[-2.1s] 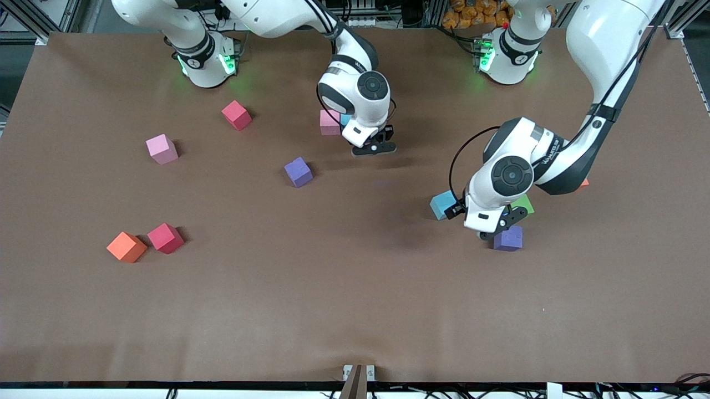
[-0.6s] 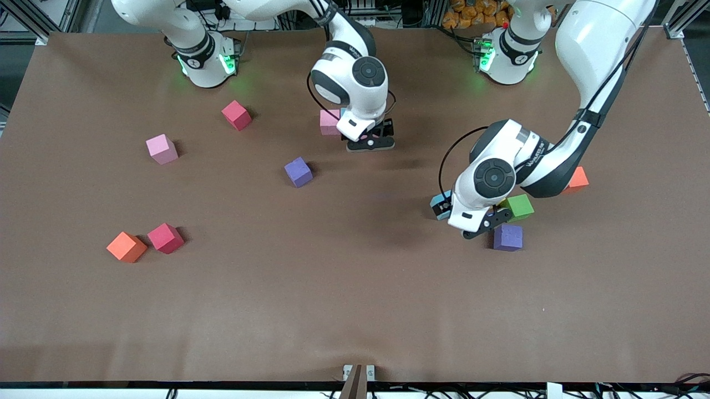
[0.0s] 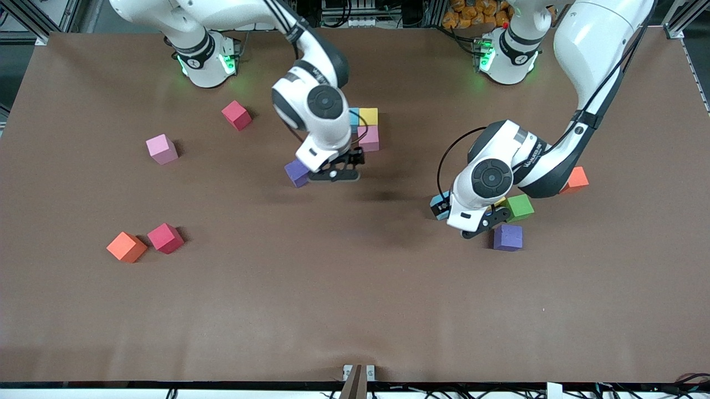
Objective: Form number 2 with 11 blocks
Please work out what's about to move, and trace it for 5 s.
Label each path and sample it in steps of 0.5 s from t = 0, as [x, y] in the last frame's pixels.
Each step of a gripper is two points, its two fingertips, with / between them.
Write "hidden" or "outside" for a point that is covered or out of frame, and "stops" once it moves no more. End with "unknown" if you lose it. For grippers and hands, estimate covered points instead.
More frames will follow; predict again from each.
teal block: [444, 205] [444, 205] [444, 205] [444, 205] [444, 205] [444, 205] hidden hidden hidden hidden [369, 158]
purple block: [298, 172] hidden hidden hidden hidden hidden hidden hidden hidden hidden [273, 186]
robot's left gripper: [442, 208]/[469, 193] [438, 211]/[464, 194] [436, 210]/[460, 195] [434, 209]/[459, 194] [434, 210]/[453, 198] [427, 208]/[442, 199] [396, 188]/[410, 181] [374, 169]/[390, 164] [364, 160]/[380, 157] stops
robot's right gripper: [321, 167]/[352, 166] [300, 176]/[329, 170] [296, 182]/[323, 171] [291, 180]/[317, 168] [289, 181]/[314, 168] [292, 178]/[316, 164] [290, 181]/[313, 165] [288, 178]/[310, 162] [284, 172]/[306, 157] [290, 172]/[304, 162] [274, 183]/[287, 171]

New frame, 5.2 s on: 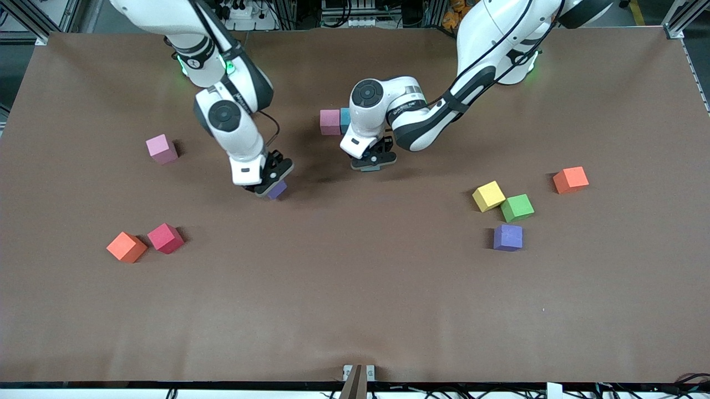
purple block: [273, 186] [271, 191] [269, 196] [270, 200] [294, 194] [320, 182] [341, 169] [348, 162] stops
robot's left gripper: [361, 158]/[376, 156] [360, 157]/[376, 154] [354, 156]/[381, 152] [356, 162]/[383, 158] [360, 174]/[389, 166] [410, 209]/[437, 195] [467, 240]/[490, 220] [494, 253]/[522, 238] [513, 245]/[543, 239] [497, 233]/[528, 234] [494, 232]/[523, 232]
robot's right gripper: [263, 189]/[276, 178] [242, 201]/[254, 188] [245, 202]/[257, 189] [260, 207]/[269, 192] [290, 199]/[294, 183] [316, 190]/[316, 174] [337, 173]/[336, 157] [342, 165]/[342, 149] stops

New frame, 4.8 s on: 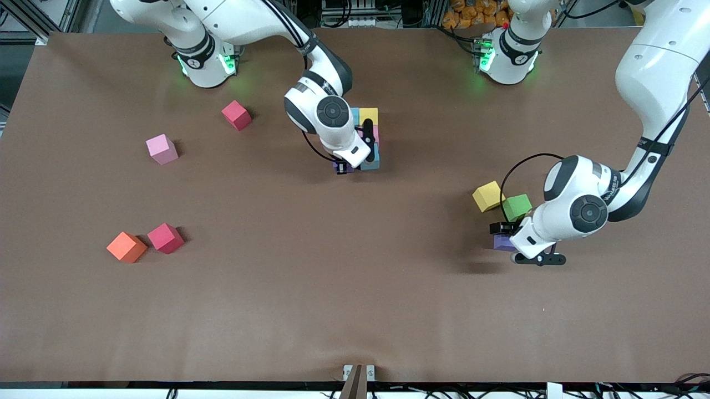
robot's right gripper: [343, 168]/[342, 153] [345, 168]/[344, 153] [345, 169]/[344, 154] [347, 168]/[346, 153] [348, 166]/[348, 151] [348, 166]/[348, 151] [349, 170]/[347, 144] [347, 169]/[345, 143] [345, 167]/[344, 141] [335, 172]/[336, 144] [307, 187]/[312, 159]

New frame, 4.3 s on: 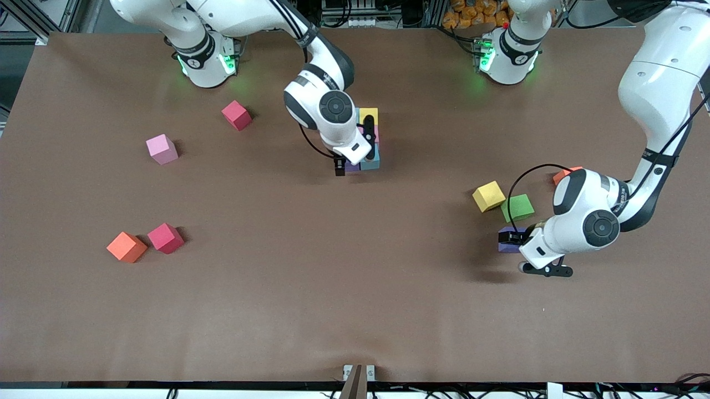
purple block: [511, 239] [511, 240] [511, 241] [510, 242] [509, 245] [492, 248] [454, 242] [405, 220] [358, 189] [324, 164] [317, 154]
robot's left gripper: [503, 241]/[532, 243] [504, 241]/[527, 243] [501, 242]/[520, 243] [502, 242]/[519, 244] [503, 244]/[521, 246] [489, 249]/[506, 252] [446, 243]/[464, 243] [398, 225]/[415, 219] [348, 194]/[362, 182] [320, 168]/[328, 153] [316, 163]/[317, 147]
robot's right gripper: [340, 169]/[340, 142] [320, 181]/[323, 152] [267, 211]/[275, 182] [224, 230]/[238, 202] [201, 254]/[218, 228] [176, 261]/[199, 238] [161, 266]/[186, 245] [157, 265]/[183, 245] [153, 258]/[178, 238] stops

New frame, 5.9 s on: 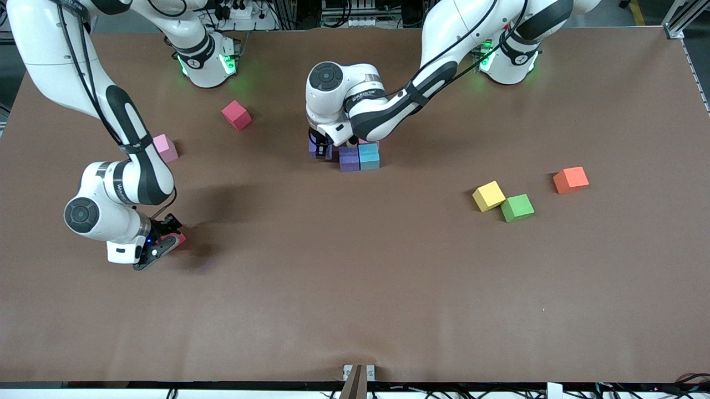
red block: [171, 238] [176, 240] [197, 238] [217, 232] [227, 224] [237, 214] [246, 204] [259, 201] [256, 205] [245, 211] [262, 206]
robot's left gripper: [321, 154]/[322, 139] [325, 160]/[326, 145] [326, 161]/[327, 146] [329, 162]/[329, 147] [330, 165]/[331, 150] [329, 164]/[330, 149] [330, 169]/[331, 144] [329, 174]/[330, 148] [323, 172]/[325, 146] [324, 179]/[324, 152] [337, 186]/[337, 158]
robot's right gripper: [162, 244]/[177, 232] [165, 248]/[180, 236] [187, 243]/[203, 233] [207, 236]/[224, 227] [214, 223]/[231, 214] [221, 207]/[237, 198] [236, 202]/[253, 195] [250, 200]/[268, 195] [254, 202]/[272, 197] [225, 214]/[243, 210] [259, 208]/[276, 205]

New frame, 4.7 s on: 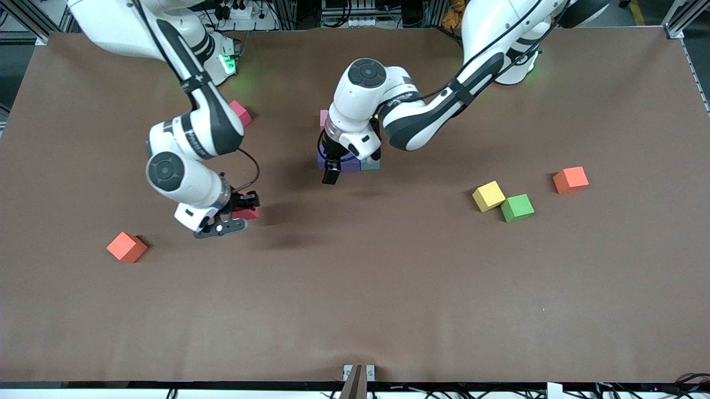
red block: [244, 212] [275, 203] [304, 194] [322, 186] [327, 184] stops
robot's left gripper: [325, 182]/[326, 154] [350, 189]/[350, 158] [384, 194]/[389, 162] [407, 202]/[423, 174] [423, 201]/[447, 178] [442, 196]/[471, 177] [463, 194]/[496, 183] [481, 187]/[514, 180] [480, 192]/[510, 185] stops
robot's right gripper: [235, 212]/[253, 208] [268, 204]/[286, 202] [293, 192]/[311, 191] [317, 180]/[333, 180] stops

